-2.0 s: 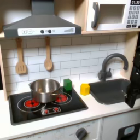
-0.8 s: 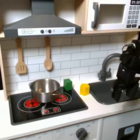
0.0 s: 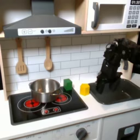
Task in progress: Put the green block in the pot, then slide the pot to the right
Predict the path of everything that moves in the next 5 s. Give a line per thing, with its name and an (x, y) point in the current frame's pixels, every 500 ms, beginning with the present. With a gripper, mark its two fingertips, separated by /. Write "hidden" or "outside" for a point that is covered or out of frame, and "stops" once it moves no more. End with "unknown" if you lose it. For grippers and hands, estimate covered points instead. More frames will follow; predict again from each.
gripper: (100, 93)/(110, 90) (90, 90)/(100, 87) (83, 87)/(93, 84) (76, 84)/(86, 82) (72, 83)/(82, 80) (68, 82)/(78, 80) (66, 82)/(76, 80) (65, 83)/(75, 81) (64, 83)/(74, 82) (63, 83)/(73, 82) (65, 83)/(75, 82)

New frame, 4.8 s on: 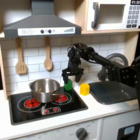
green block: (68, 84) (68, 85) (68, 85) (68, 85) (68, 85) (69, 85) (69, 85) (70, 85) (71, 81) (72, 76) (70, 73)
gripper: (65, 82)/(74, 81) (65, 85)/(75, 84) (64, 85)/(73, 84) (63, 87)/(73, 86) (62, 88)/(72, 86) (64, 88)/(71, 87) (65, 89)/(70, 88) (66, 89)/(70, 88) (66, 84)/(71, 83) (68, 77)/(73, 76) (65, 76)/(71, 75)

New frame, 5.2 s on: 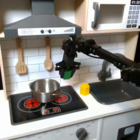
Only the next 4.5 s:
green block: (67, 74) (60, 74) (53, 76) (47, 79) (40, 89) (40, 89) (40, 90) (43, 90) (48, 90) (52, 89)
steel pot: (45, 91) (45, 91) (45, 91) (45, 91) (45, 91) (45, 91) (45, 91) (49, 91) (54, 91) (59, 91)
gripper: (62, 76)/(67, 76) (54, 76)/(60, 75) (46, 78)/(52, 78) (42, 79)/(48, 78) (39, 79)/(50, 79) (39, 81)/(50, 81) (40, 85)/(51, 85) (44, 91)/(55, 90) (51, 91)/(62, 90) (58, 90)/(69, 89)

